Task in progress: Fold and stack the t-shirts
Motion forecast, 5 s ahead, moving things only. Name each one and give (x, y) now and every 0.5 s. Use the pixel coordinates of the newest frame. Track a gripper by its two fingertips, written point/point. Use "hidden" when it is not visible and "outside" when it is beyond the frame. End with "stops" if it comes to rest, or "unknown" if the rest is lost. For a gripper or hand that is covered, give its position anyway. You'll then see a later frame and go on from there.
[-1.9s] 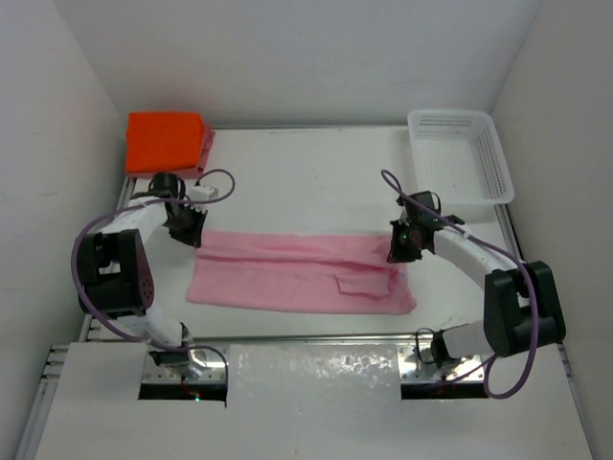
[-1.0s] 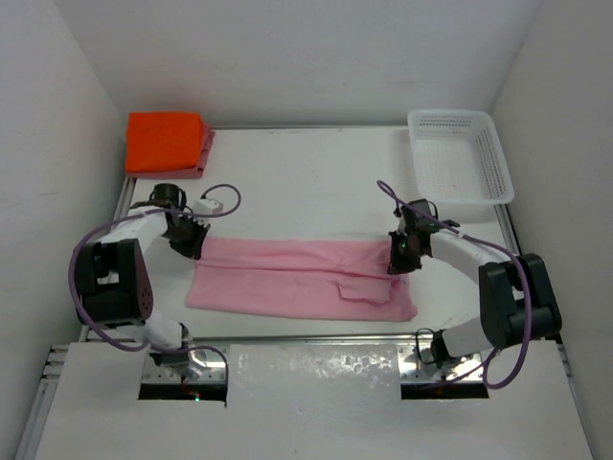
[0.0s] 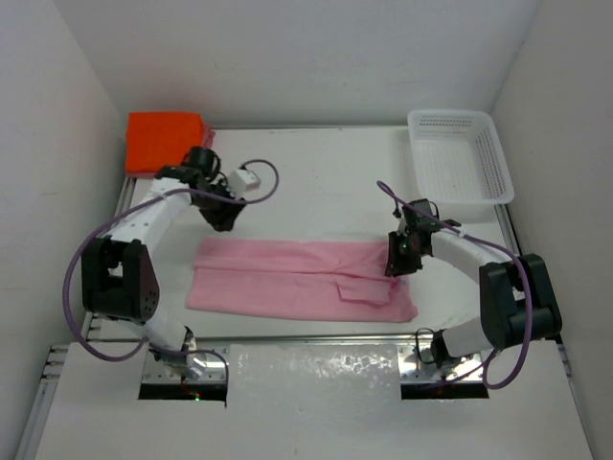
robot's left gripper: (222, 218)/(229, 228) (190, 234)/(203, 246) (196, 260)/(204, 266) (201, 259)/(203, 260) (205, 218)/(206, 219) (204, 233)/(206, 234) (199, 257)/(200, 259) (188, 254)/(195, 266) (199, 251)/(204, 264) (202, 266)/(205, 272) (203, 253)/(204, 255)
robot's right gripper: (387, 273)/(392, 274) (384, 275)/(390, 275) (384, 274)/(390, 275) (386, 274)/(387, 274) (385, 229)/(386, 229) (390, 252)/(391, 252) (390, 269)/(390, 269) (388, 277)/(389, 277) (388, 277)/(388, 278) (388, 277)/(388, 278) (387, 269)/(388, 269)

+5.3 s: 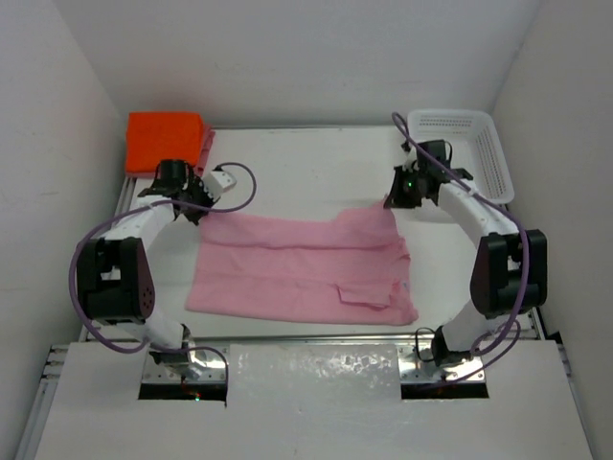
pink t-shirt: (302, 268) (302, 266) (302, 276) (303, 281) stops
robot's left gripper: (207, 211)/(208, 213) (207, 207)/(208, 209) (205, 253)/(206, 255) (202, 261)/(203, 263) (191, 234)/(199, 254) (339, 235)/(343, 255) (353, 253)/(358, 267) (350, 267)/(351, 270) (347, 260)/(347, 261) (344, 255)/(345, 257) (336, 250)/(342, 259)
robot's right gripper: (386, 206)/(387, 206) (387, 214)/(388, 214) (392, 265)/(392, 265) (391, 272)/(392, 272) (390, 277)/(391, 277) (389, 278)/(389, 278) (388, 276)/(388, 276) (388, 276)/(388, 276) (392, 261)/(393, 261) (393, 252)/(394, 253) (394, 251)/(405, 251)

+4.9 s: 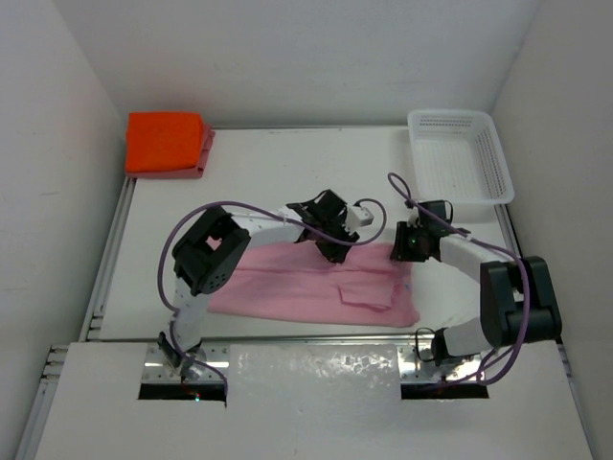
pink t-shirt: (304, 281) (304, 281) (304, 281) (303, 279) (299, 270) (288, 250) (290, 231) (292, 225) stops
robot's left gripper: (338, 253)/(343, 260) (338, 230)/(353, 252) (200, 206)/(220, 214) (201, 237)/(220, 244) (176, 236)/(199, 240) (164, 230)/(187, 234) (166, 232)/(190, 236) (170, 234)/(193, 237) (178, 233)/(201, 237) (182, 231)/(205, 238) (184, 232)/(205, 240)
robot's right gripper: (392, 256)/(401, 257) (401, 239)/(421, 240) (400, 300)/(420, 305) (405, 315)/(410, 316) (405, 280)/(406, 280) (384, 210)/(384, 210) (360, 165)/(376, 163) (362, 141)/(384, 139) (335, 220)/(351, 223) (298, 298)/(313, 303) (295, 301)/(296, 302)

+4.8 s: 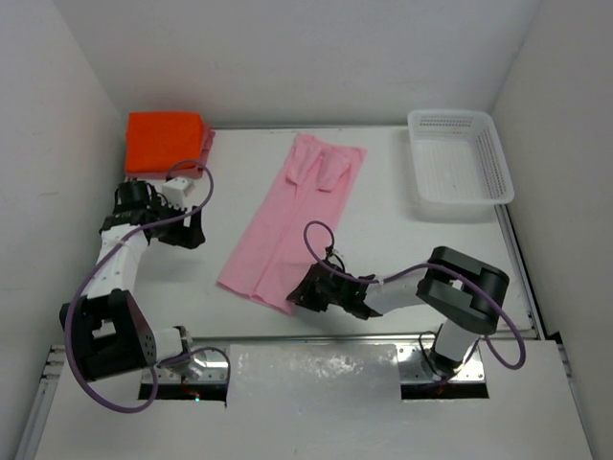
pink t-shirt: (292, 225) (303, 228) (317, 232) (320, 234) (320, 234) (322, 211) (321, 200) (321, 193) stops
robot's left gripper: (181, 232)/(205, 239) (215, 236)/(232, 250) (280, 267)/(273, 293) (285, 307)/(263, 322) (287, 314)/(285, 316) (299, 265)/(298, 268) (297, 200)/(297, 202) (297, 185)/(297, 188) (291, 182)/(293, 194) (272, 129)/(283, 146) (291, 231)/(282, 253)
robot's right gripper: (289, 297)/(295, 300) (320, 300)/(321, 300) (352, 309)/(357, 311) (352, 314)/(365, 317) (354, 318)/(356, 318) (358, 276)/(359, 276) (354, 208)/(355, 208) (356, 189)/(357, 190) (356, 189)/(359, 191) (368, 173)/(380, 176) (356, 240)/(374, 244)

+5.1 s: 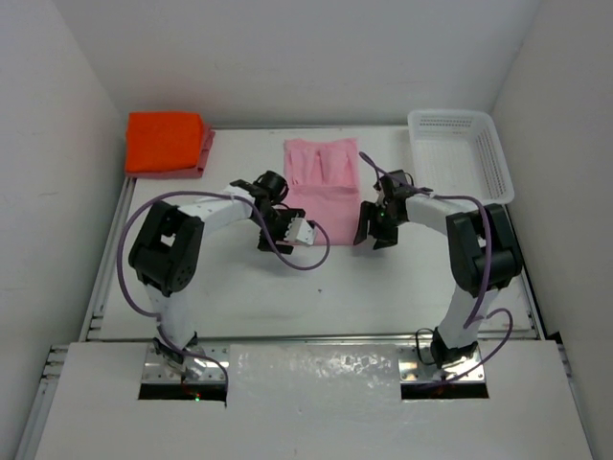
pink t-shirt: (321, 193) (321, 193) (325, 202) (324, 228) (322, 253) (323, 251) (330, 233) (337, 219) (341, 217) (341, 216) (335, 209)
robot's left gripper: (290, 231)/(282, 253) (289, 234)/(287, 241) (282, 242)/(282, 244) (270, 283)/(269, 286) (281, 266)/(281, 268) (289, 219)/(290, 221) (299, 197)/(300, 199) (308, 184)/(309, 186) (301, 163)/(313, 174) (297, 154)/(305, 160) (310, 189)/(319, 194)
robot's right gripper: (355, 243)/(373, 247) (353, 238)/(357, 239) (357, 251)/(357, 251) (360, 292)/(361, 292) (363, 269)/(364, 269) (365, 236)/(366, 236) (373, 218)/(374, 218) (379, 207)/(380, 207) (385, 174)/(394, 177) (383, 189)/(384, 190) (379, 200)/(380, 200)

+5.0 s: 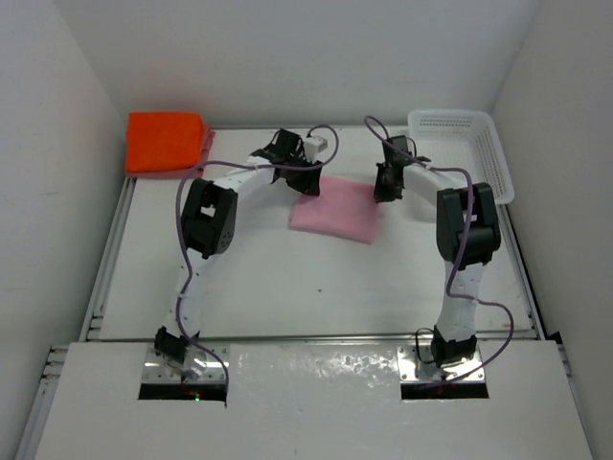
pink t-shirt: (335, 209) (330, 202) (329, 202) (329, 201) (313, 200) (289, 186) (254, 160) (222, 145) (186, 127) (174, 129) (171, 133)
robot's left gripper: (310, 189)/(319, 194) (292, 159)/(317, 169) (281, 192)/(305, 197) (302, 199)/(316, 199) (306, 212)/(307, 212) (269, 183)/(271, 183) (230, 149)/(233, 150) (196, 130)/(198, 132) (159, 114)/(162, 115) (146, 125)/(148, 126) (130, 132)/(143, 133)
robot's right gripper: (379, 200)/(380, 200) (382, 186)/(392, 187) (363, 207)/(378, 211) (353, 204)/(367, 210) (352, 203)/(366, 209) (366, 212)/(384, 216) (369, 214)/(387, 218) (373, 212)/(392, 216) (375, 215)/(394, 218) (373, 211)/(392, 213) (370, 210)/(389, 212)

